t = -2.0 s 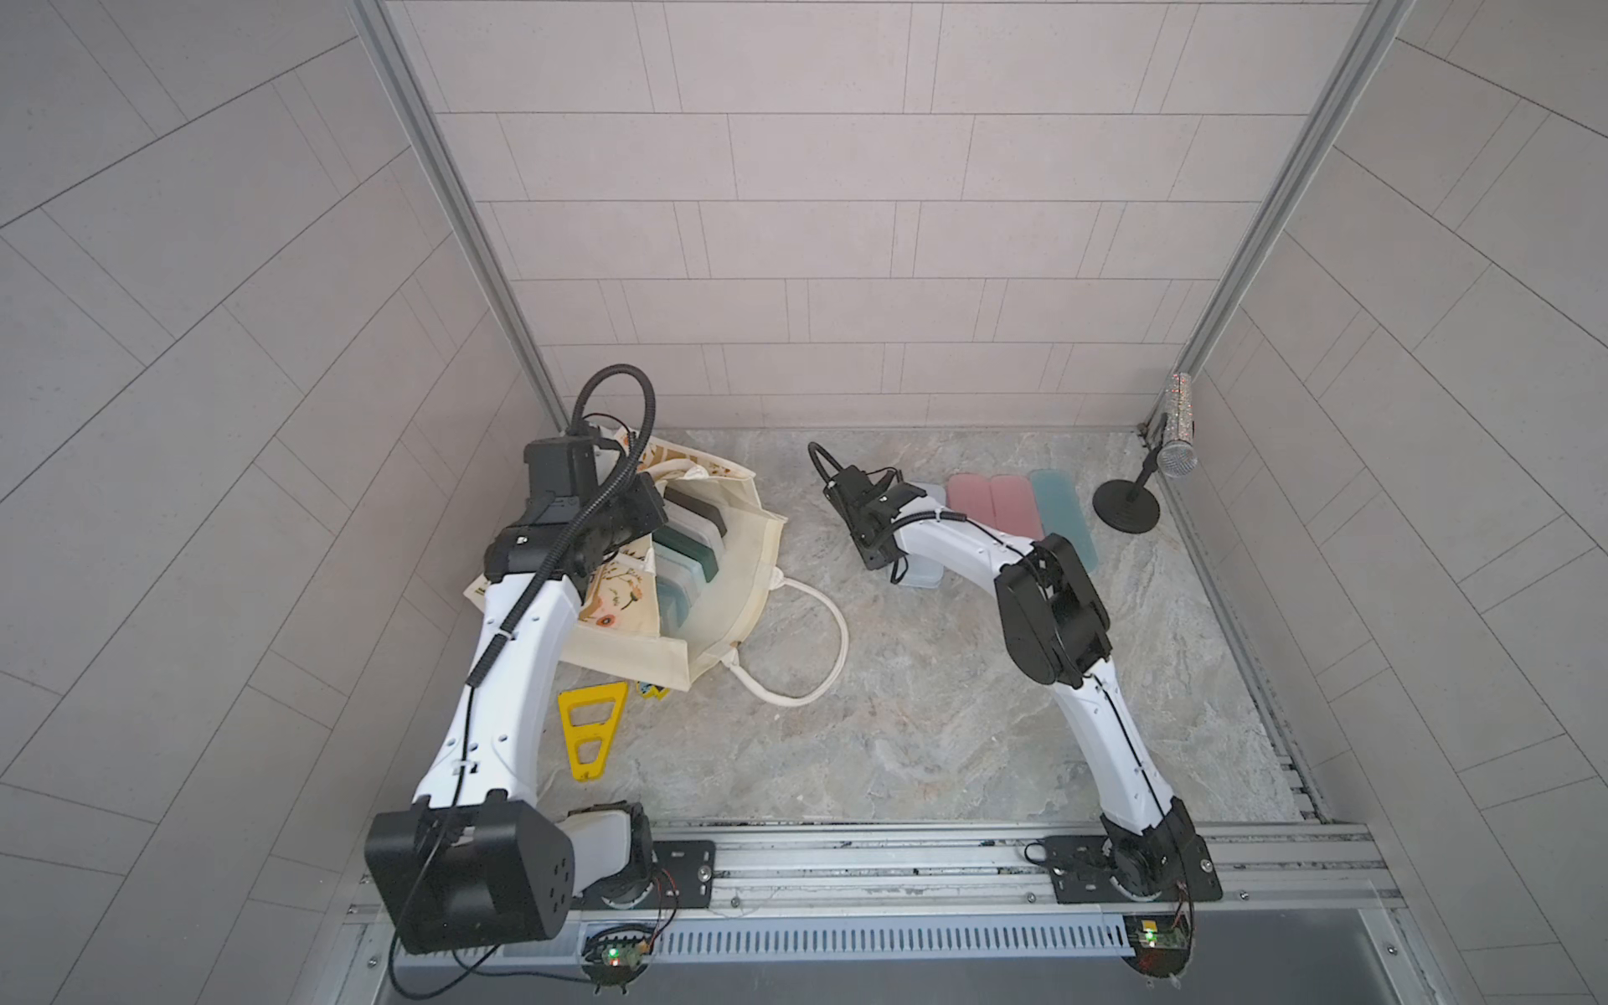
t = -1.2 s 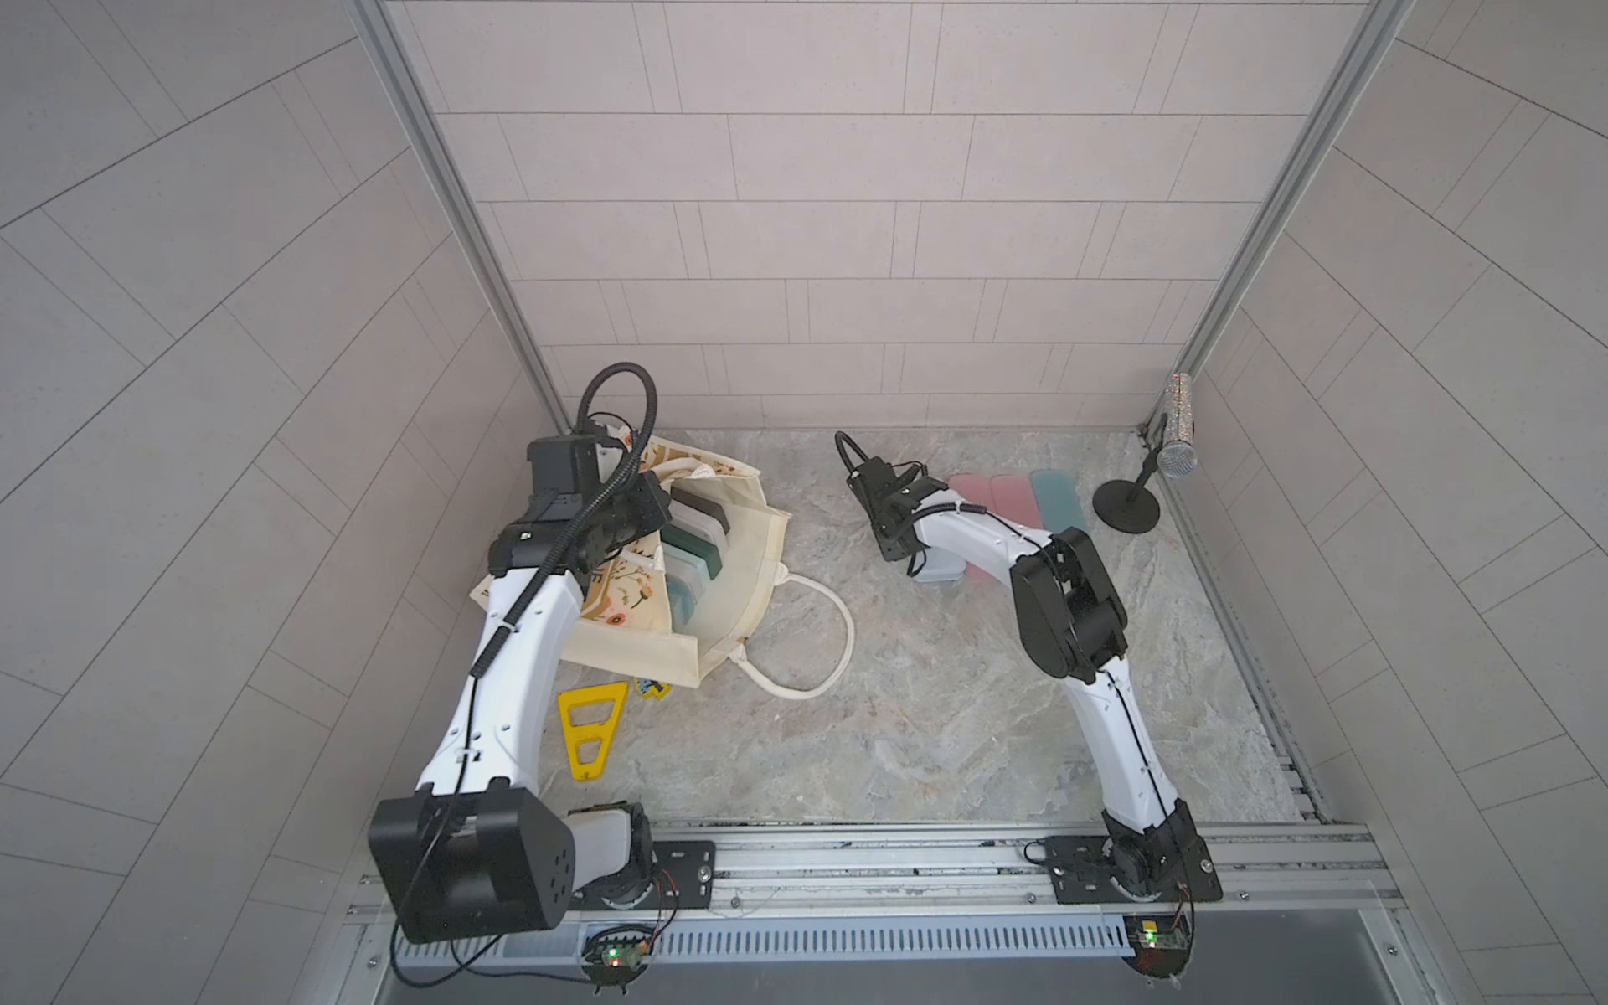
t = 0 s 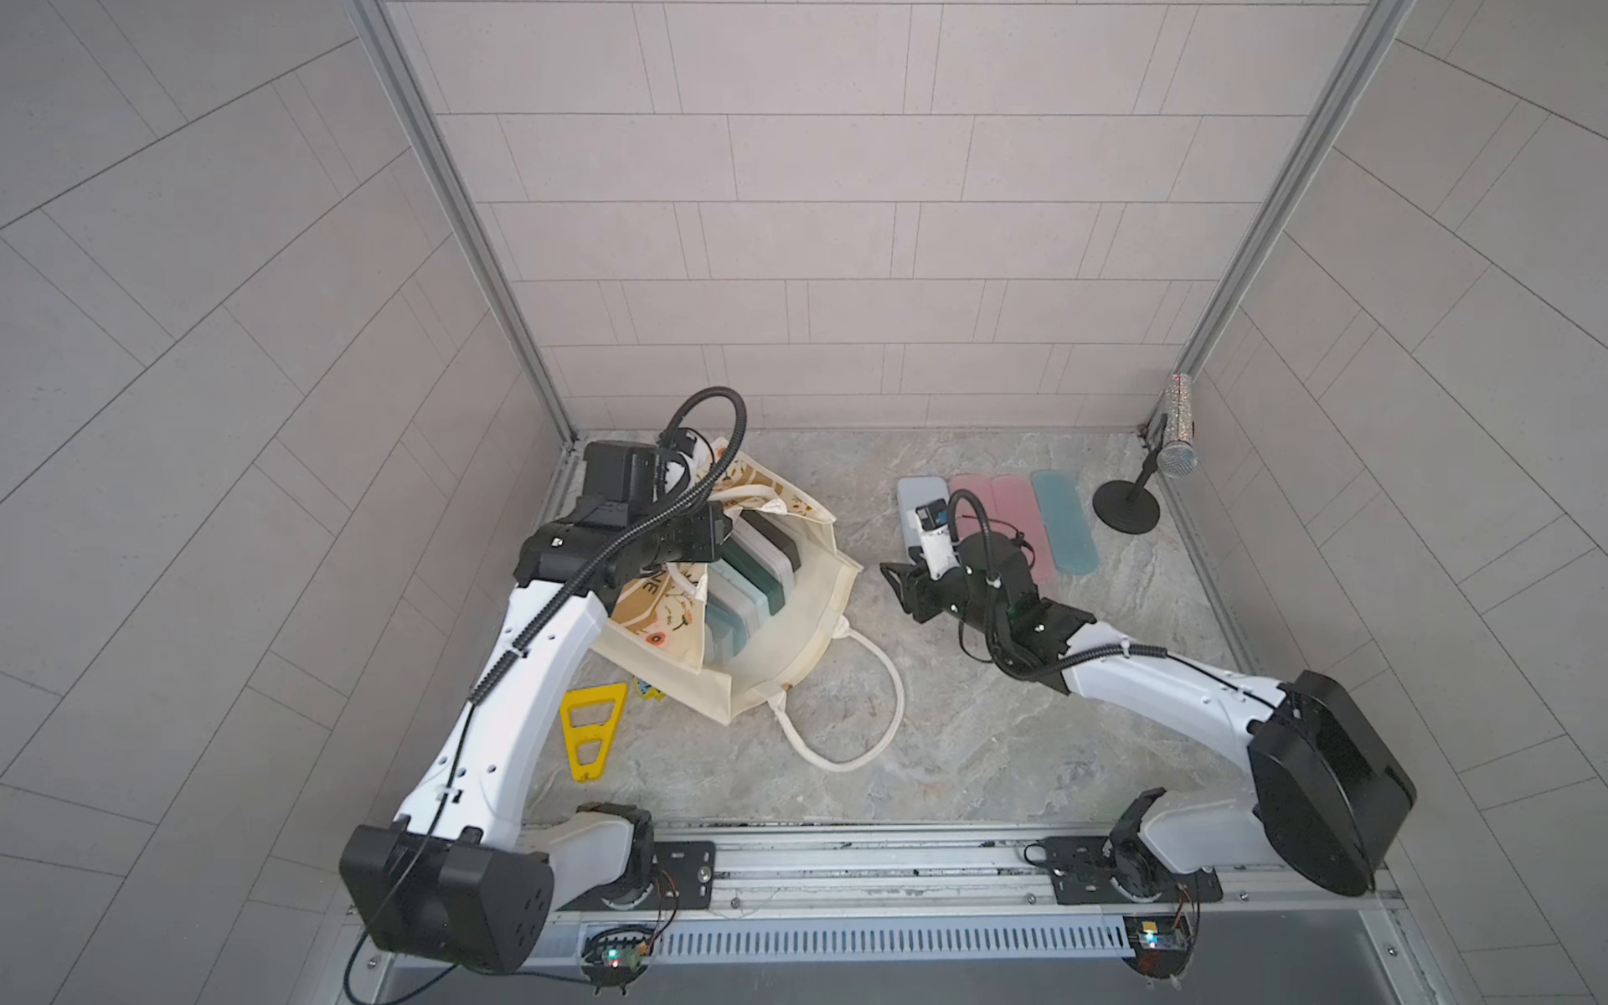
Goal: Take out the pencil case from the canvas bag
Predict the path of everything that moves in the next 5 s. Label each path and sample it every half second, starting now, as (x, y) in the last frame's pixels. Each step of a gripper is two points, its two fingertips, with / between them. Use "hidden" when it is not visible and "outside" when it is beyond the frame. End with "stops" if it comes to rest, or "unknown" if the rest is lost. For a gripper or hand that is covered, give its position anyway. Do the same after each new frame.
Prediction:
cream canvas bag: (713, 583) (721, 588) (721, 590) (721, 590) (721, 590) (720, 589) (716, 586) (714, 587) (703, 580) (692, 573) (682, 573)
translucent white pencil case: (729, 588) (744, 595) (744, 600) (744, 600) (744, 600) (749, 604) (761, 618) (767, 618) (795, 618) (822, 618) (878, 574)
translucent white pencil case: (759, 550) (769, 555) (769, 558) (769, 558) (769, 558) (768, 557) (764, 553) (761, 551) (749, 542) (737, 533) (720, 536)
black pencil case: (769, 538) (779, 543) (779, 545) (779, 545) (779, 545) (777, 544) (771, 540) (769, 538) (757, 530) (745, 521) (727, 521)
left gripper: (716, 538)/(711, 548) (726, 545)/(721, 555) (729, 548)/(724, 558) (729, 548)/(724, 558) (729, 548)/(724, 558) (727, 547)/(722, 557) (719, 545)/(713, 555) (717, 543)/(712, 553) (711, 529)/(706, 539) (704, 516)/(699, 526) (688, 513)/(683, 523)
right gripper: (882, 570)/(900, 563) (796, 663)/(819, 636) (759, 640)/(783, 612) (740, 615)/(762, 590) (736, 612)/(757, 590) (753, 623)/(770, 606) (788, 652)/(803, 634) (780, 647)/(795, 629) (811, 651)/(826, 633) (842, 655)/(857, 638) (886, 612)/(906, 600)

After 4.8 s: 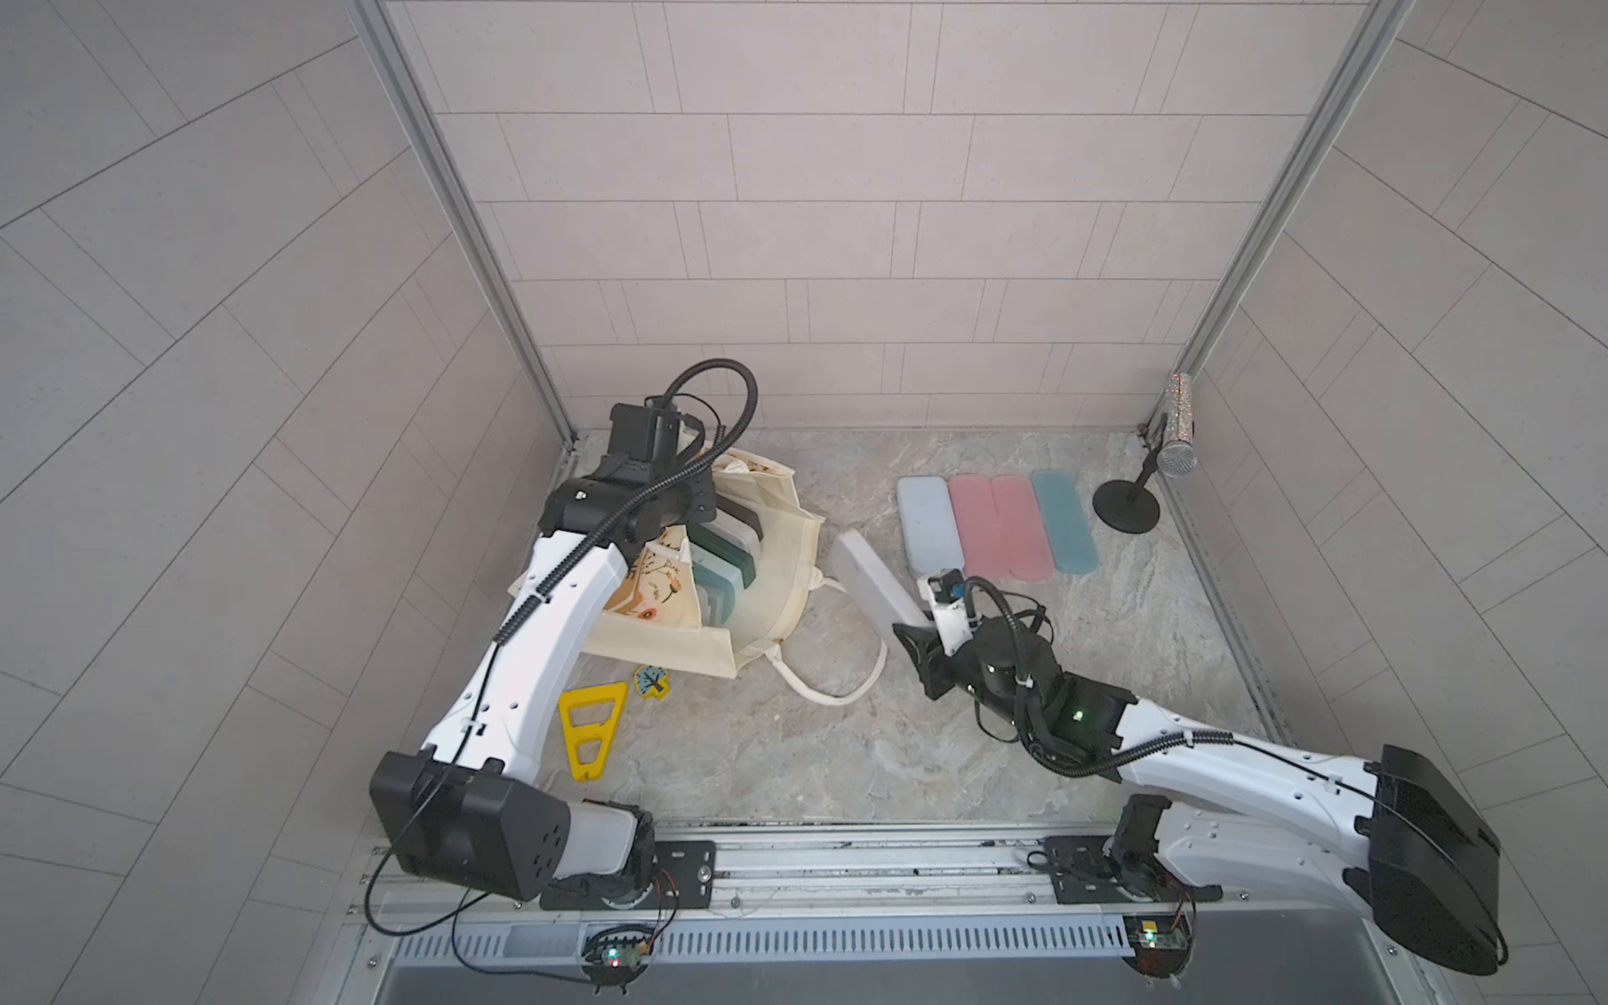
cream canvas bag: (683, 565) (679, 584) (674, 602) (671, 608) (667, 612) (663, 616) (666, 614) (669, 612) stops
translucent white pencil case: (879, 585) (875, 557) (870, 528) (871, 521) (872, 519) (874, 518) (872, 520) (870, 523) (872, 527) stops
translucent white pencil case: (724, 530) (716, 544) (708, 558) (702, 562) (698, 565) (694, 568) (697, 567) (701, 566) stops
black pencil case: (731, 515) (721, 529) (711, 542) (705, 547) (700, 550) (696, 553) (700, 552) (704, 551) stops
yellow plastic triangle: (590, 726) (597, 738) (604, 749) stops
left gripper: (696, 508)/(691, 518) (675, 520)/(670, 530) (655, 533)/(650, 543) (646, 537)/(641, 547) (641, 538)/(636, 548) (636, 540)/(631, 550) (640, 540)/(635, 550) (645, 540)/(640, 550) (649, 539)/(644, 549) stops
right gripper: (895, 628)/(914, 616) (874, 587)/(894, 577) (853, 546)/(873, 538) (847, 538)/(867, 529) (844, 538)/(864, 529) (842, 538)/(862, 528) (840, 538)/(859, 527) (838, 538)/(856, 526) (839, 538)/(856, 525) (844, 538)/(859, 525) (853, 537)/(868, 525)

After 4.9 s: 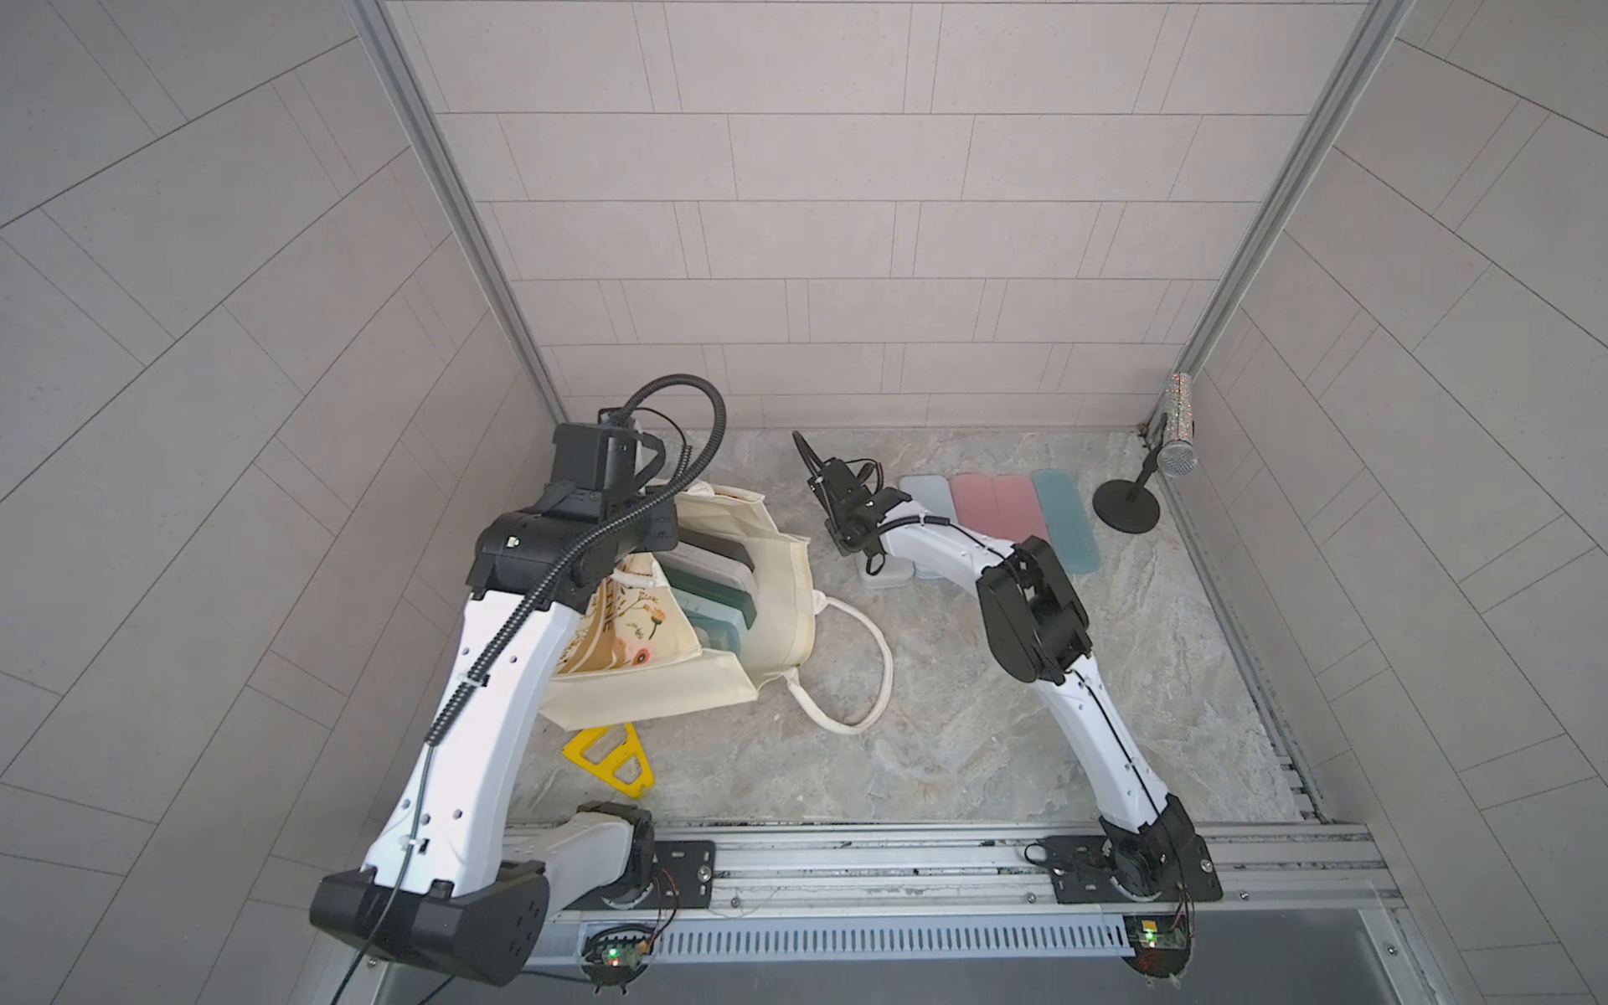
cream canvas bag: (676, 606) (687, 594) (704, 584) (717, 579) (731, 573) (734, 573) (732, 591) (731, 604) stops
translucent white pencil case: (708, 563) (723, 557) (741, 553) (755, 551) (769, 550) (766, 553) (777, 567) (783, 577) stops
black pencil case: (711, 548) (727, 542) (747, 538) (764, 539) (781, 540) (776, 543) (787, 557) (794, 567) stops
left gripper: (656, 535)/(651, 545) (672, 529)/(667, 539) (691, 526)/(686, 536) (705, 529)/(700, 539) (719, 533)/(713, 543) (724, 530)/(719, 540) (734, 534)/(729, 544) (743, 537)/(738, 547) stops
right gripper: (849, 538)/(864, 525) (867, 532)/(885, 522) (870, 542)/(891, 532) (826, 601)/(846, 582) (781, 661)/(801, 631) (781, 618)/(804, 590) (798, 620)/(815, 589) (795, 618)/(813, 586) (796, 616)/(814, 591) (811, 625)/(826, 607) (808, 626)/(823, 607)

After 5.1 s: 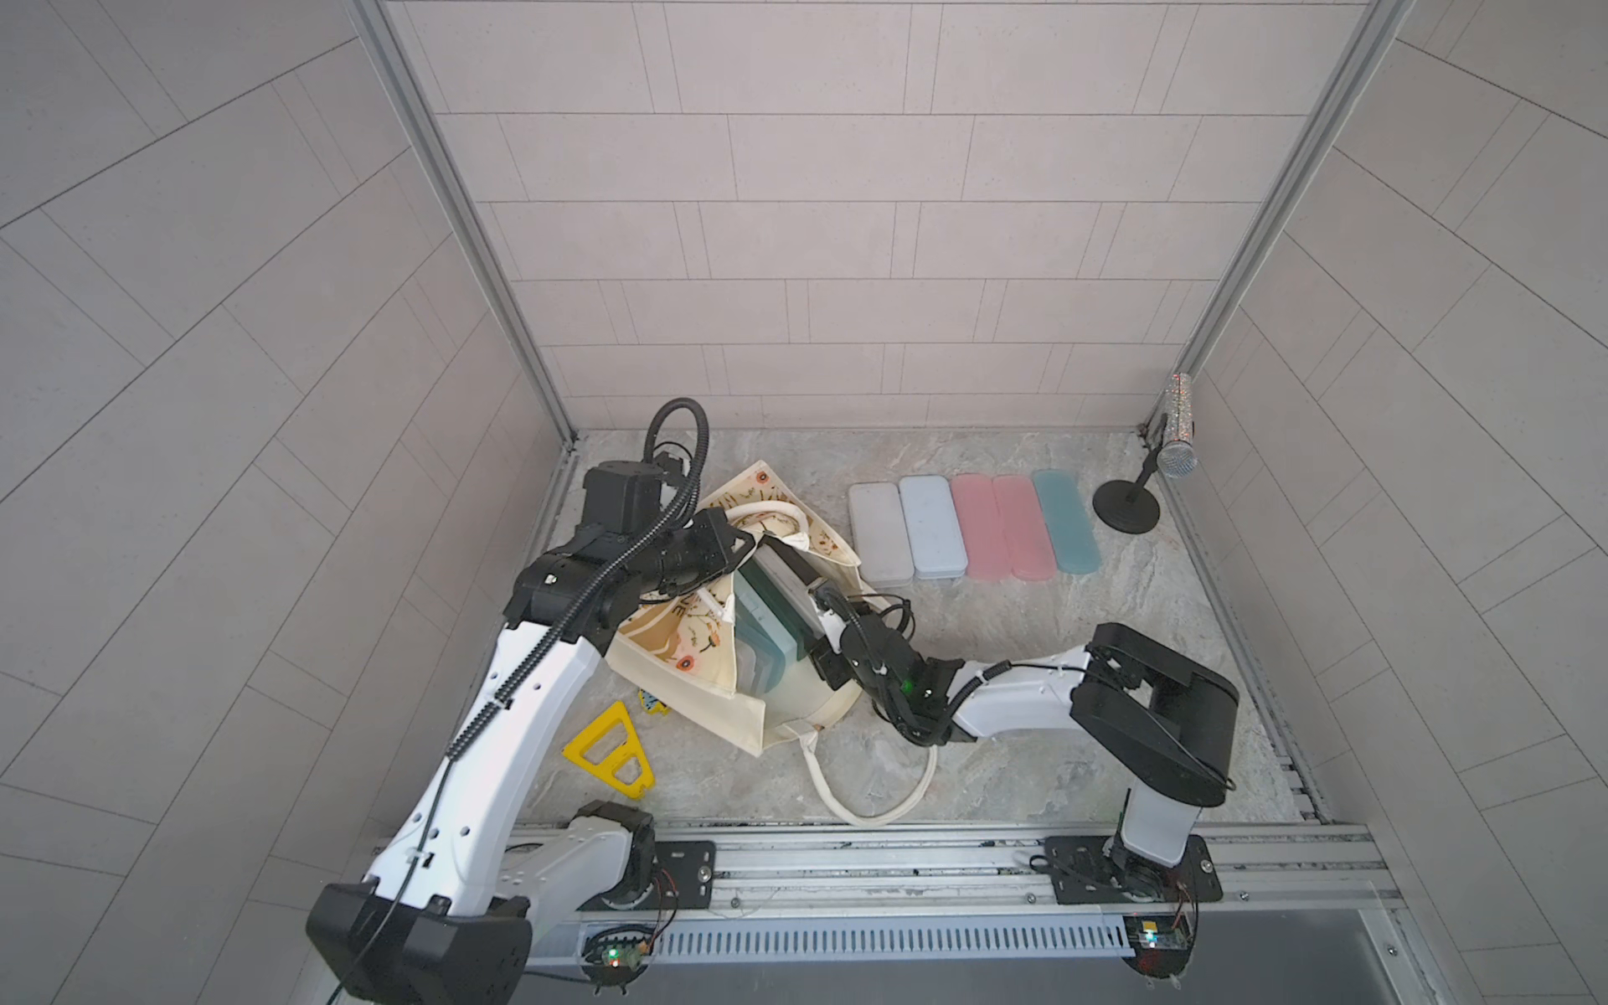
translucent white pencil case: (786, 583) (786, 583) (847, 590) (907, 598) (948, 612) (989, 625) (979, 647) (968, 650) (986, 655) (1018, 671) (1055, 662)
black pencil case: (799, 570) (799, 570) (791, 564) (784, 558) (767, 560) (750, 562) (746, 563) (751, 575) (756, 585) stops
left gripper: (749, 538)/(744, 548) (751, 538)/(746, 548) (741, 531)/(736, 541) (731, 525)/(726, 535) (713, 532)/(708, 542) (695, 539)/(690, 549) (691, 540)/(686, 550) (685, 548)/(680, 558) stops
right gripper: (807, 626)/(822, 606) (809, 623)/(824, 606) (867, 631)/(886, 614) (925, 638)/(947, 623) (951, 645)/(975, 631) (977, 652)/(1002, 639) (962, 663)/(987, 649) (952, 667)/(976, 653) (959, 666)/(981, 653) (971, 666)/(991, 653) (1011, 655)/(1032, 645)

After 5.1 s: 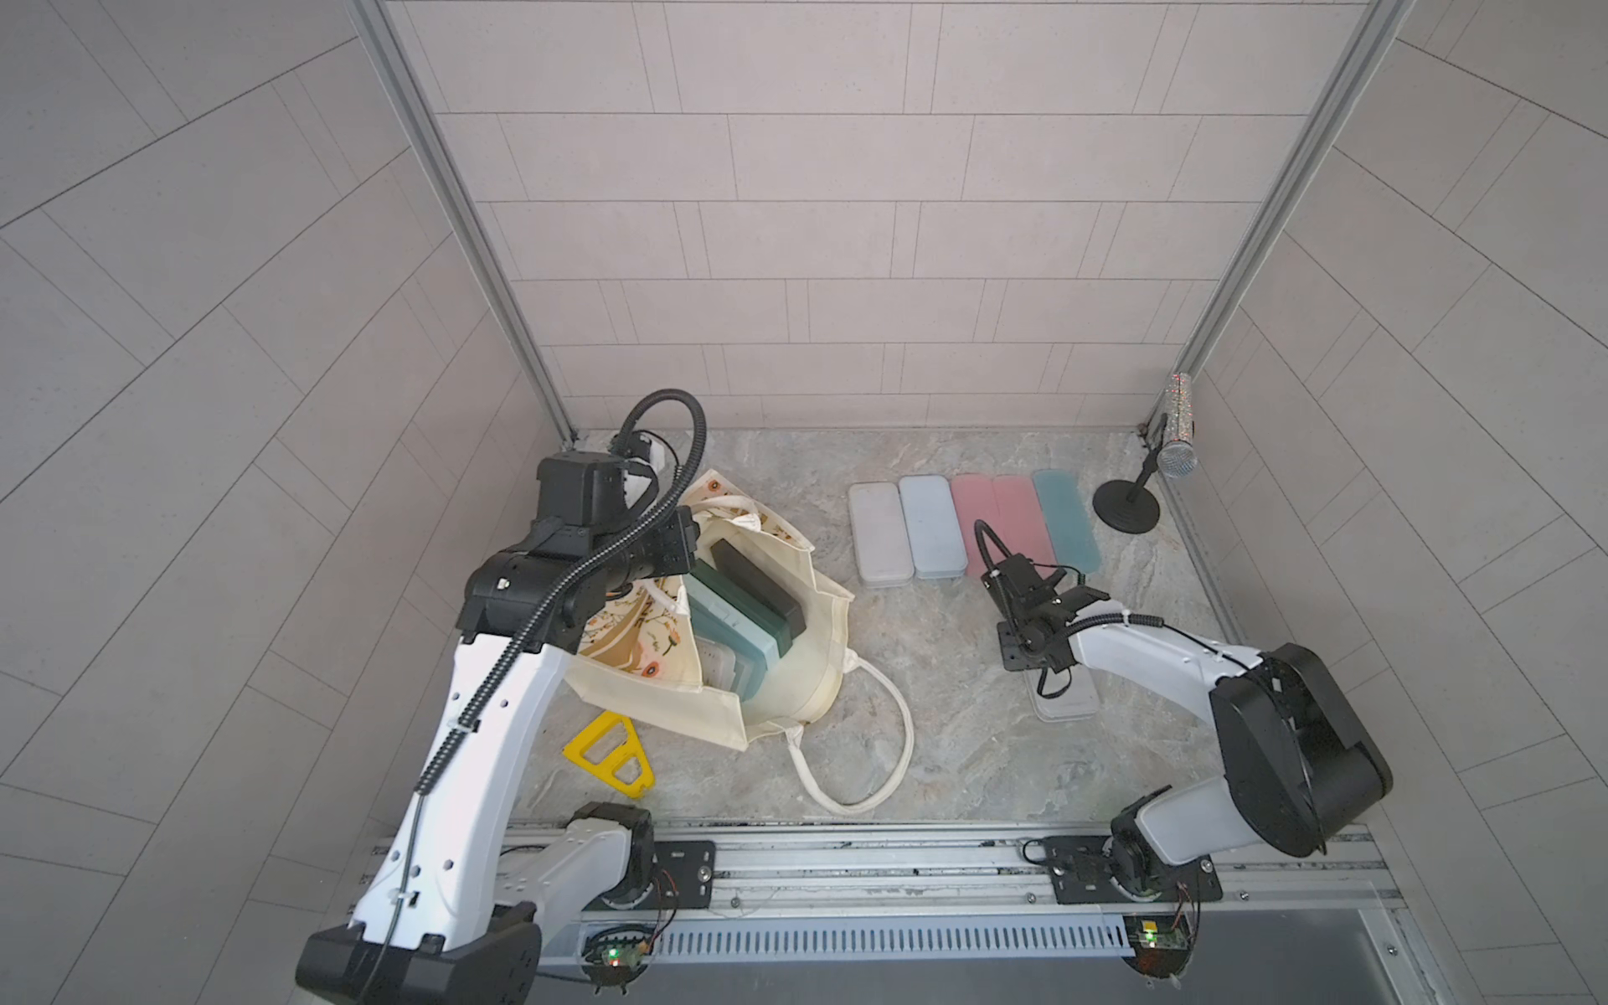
translucent white pencil case: (1060, 661) (1075, 656) (1079, 652) (1092, 645) (1106, 643) (1108, 641) (1101, 631) stops
left gripper: (686, 553)/(681, 563) (686, 553)/(681, 563) (691, 548)/(686, 558) (691, 548)/(686, 558) (691, 548)/(686, 558) (691, 548)/(686, 558) (693, 548)/(688, 558) (703, 543)/(698, 553) (703, 543)/(699, 553) (703, 543)/(699, 553) (719, 539)/(714, 549)
right gripper: (1018, 653)/(1038, 643) (1030, 656)/(1050, 646) (1012, 669)/(1032, 657) (1023, 656)/(1043, 644) (1022, 631)/(1042, 621) (1037, 619)/(1057, 609) (1087, 665)/(1109, 655) (1114, 696)/(1134, 684) (1112, 695)/(1132, 682) (1109, 690)/(1129, 677) (1061, 663)/(1082, 652)

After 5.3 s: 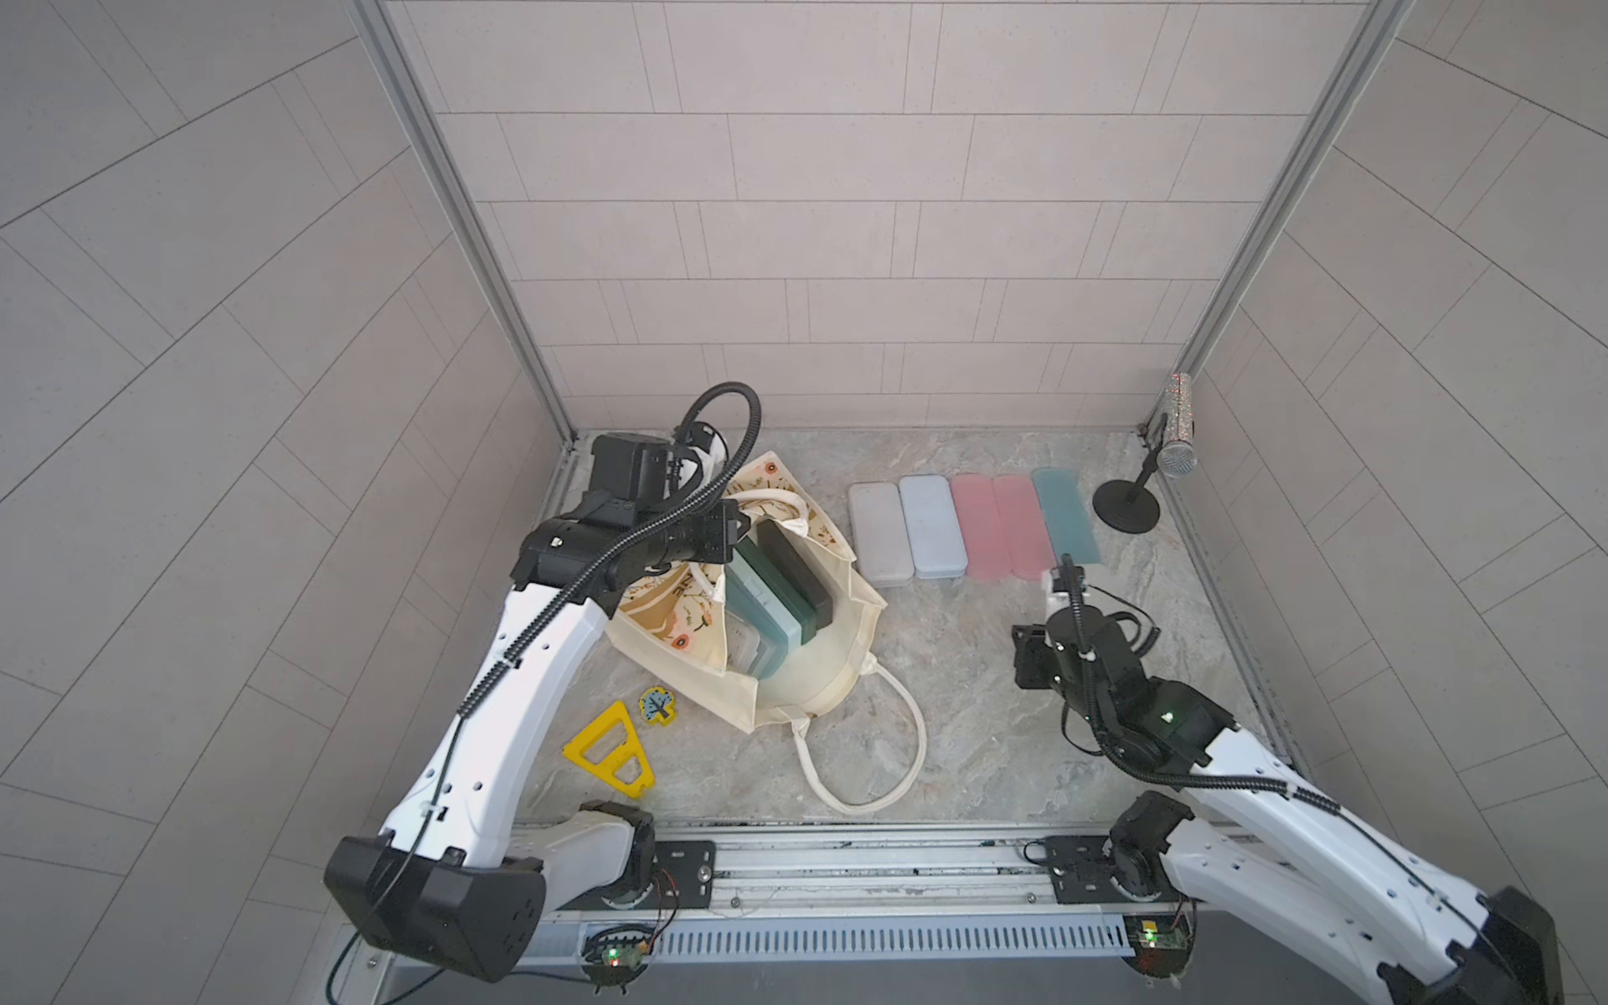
right gripper: (1018, 641)/(1040, 631) (863, 664)/(882, 638) (798, 648)/(811, 613) (800, 621)/(814, 583) (808, 619)/(823, 584) (811, 618)/(826, 588) (816, 619)/(831, 592) (824, 620)/(839, 596) (827, 623)/(843, 601) (823, 630)/(839, 608) (819, 636)/(837, 613)

